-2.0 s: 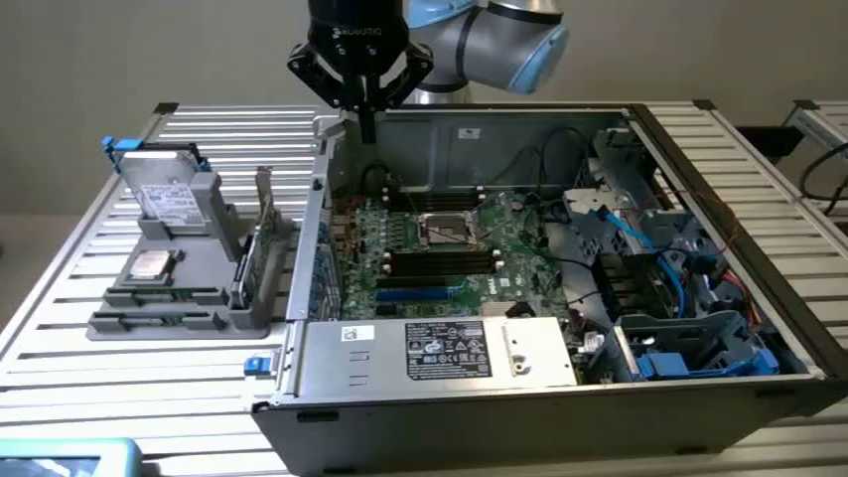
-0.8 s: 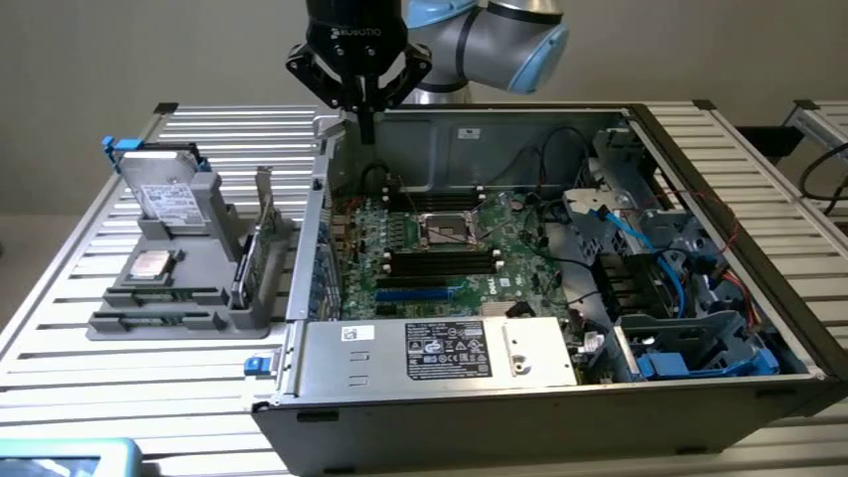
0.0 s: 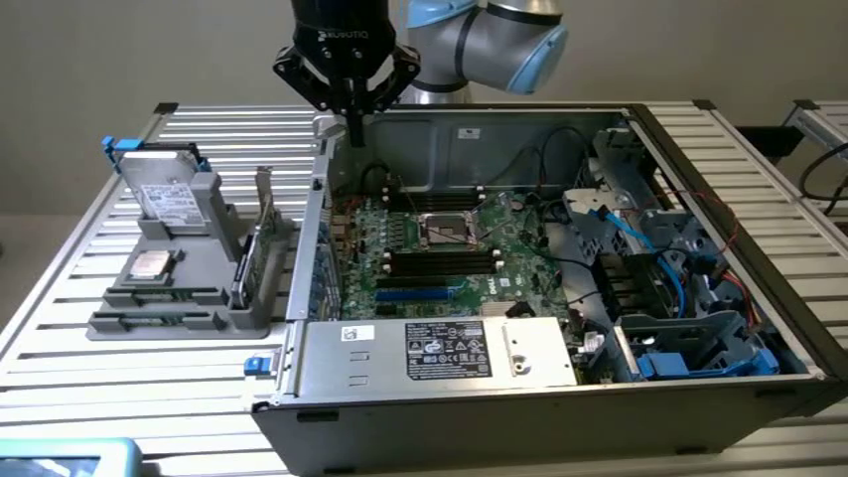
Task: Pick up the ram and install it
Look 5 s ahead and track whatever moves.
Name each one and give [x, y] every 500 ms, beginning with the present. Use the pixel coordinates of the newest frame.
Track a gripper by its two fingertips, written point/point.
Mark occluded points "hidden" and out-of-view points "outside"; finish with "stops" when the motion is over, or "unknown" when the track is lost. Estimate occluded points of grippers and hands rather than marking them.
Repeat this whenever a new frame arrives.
gripper: [357, 142]/[356, 142] [345, 146]/[344, 146] [332, 153]/[332, 153] [318, 159]/[317, 159] [297, 164]/[296, 164] [276, 170]/[275, 170] [257, 178]/[256, 178] [245, 186]/[244, 186] [237, 198]/[237, 198] [217, 206]/[217, 206] [197, 214]/[197, 214]

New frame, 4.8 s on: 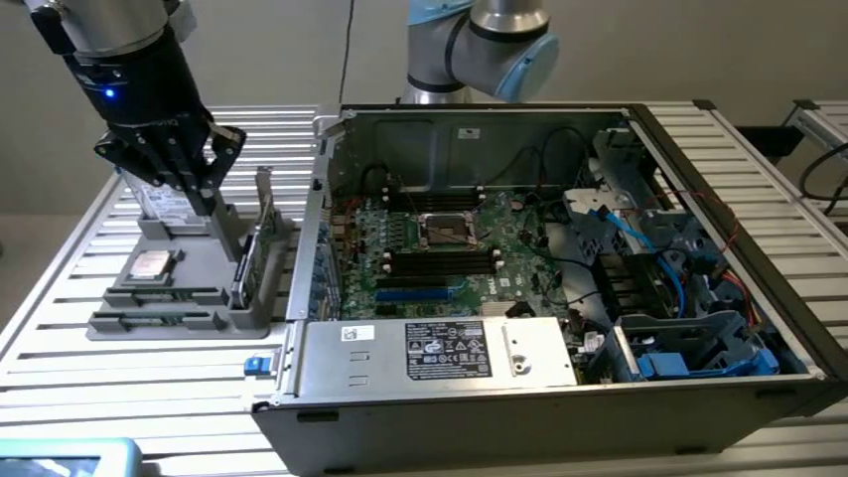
gripper: [205, 211]/[204, 211] [185, 218]/[185, 218] [167, 223]/[166, 223] [158, 225]/[158, 225] [155, 227]/[154, 227] [151, 231]/[150, 231] [145, 234]/[144, 234] stops

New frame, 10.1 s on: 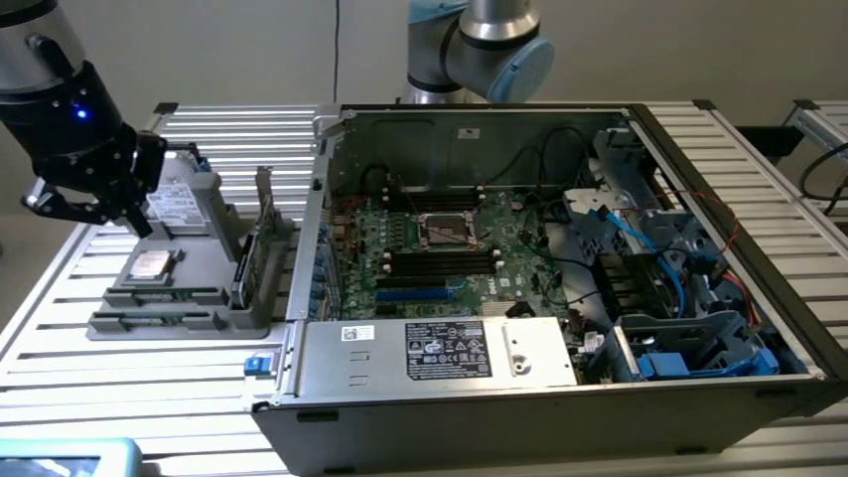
gripper: [141, 233]/[141, 233] [141, 233]/[141, 233] [141, 233]/[140, 233] [140, 233]/[140, 233] [140, 233]/[140, 233] [140, 233]/[140, 233] [140, 233]/[139, 234] [139, 233]/[139, 234] [140, 234]/[139, 234] [142, 233]/[138, 241] [145, 235]/[136, 254]

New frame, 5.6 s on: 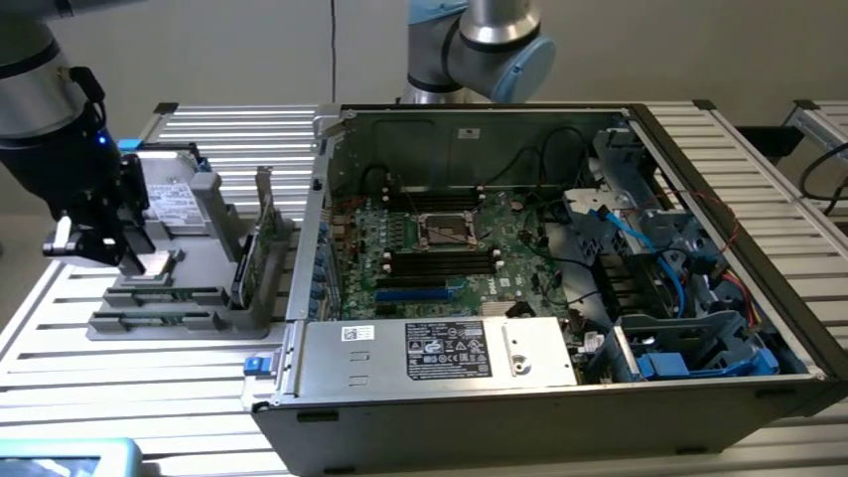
gripper: [144, 253]/[135, 273] [147, 261]/[137, 280] [150, 266]/[141, 286] [154, 271]/[145, 291] [157, 277]/[148, 297] [159, 284]/[150, 304] [161, 291]/[153, 310] [165, 296]/[157, 315] [168, 301]/[161, 320] [171, 305]/[164, 325] [173, 308]/[165, 327]

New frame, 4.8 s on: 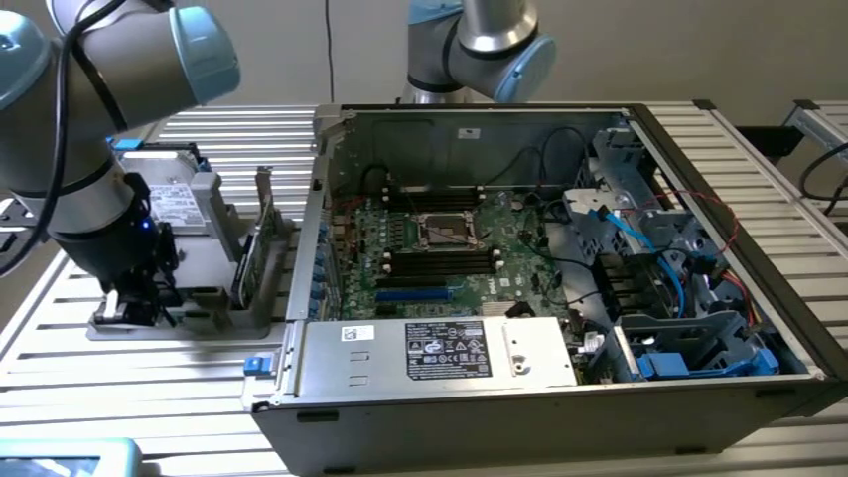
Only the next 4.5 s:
green RAM module: [156, 321] [156, 321] [156, 321] [154, 317] [147, 307] [138, 295] [129, 284] [126, 272] [130, 261] [137, 250]
gripper: [173, 307]/[165, 327] [173, 308]/[166, 328] [172, 312]/[167, 325] [167, 314]/[166, 316] [159, 304]/[158, 306] [150, 293]/[149, 296] [141, 282]/[140, 284] [143, 270]/[142, 272] [151, 258]/[150, 261] [160, 247]/[159, 250]

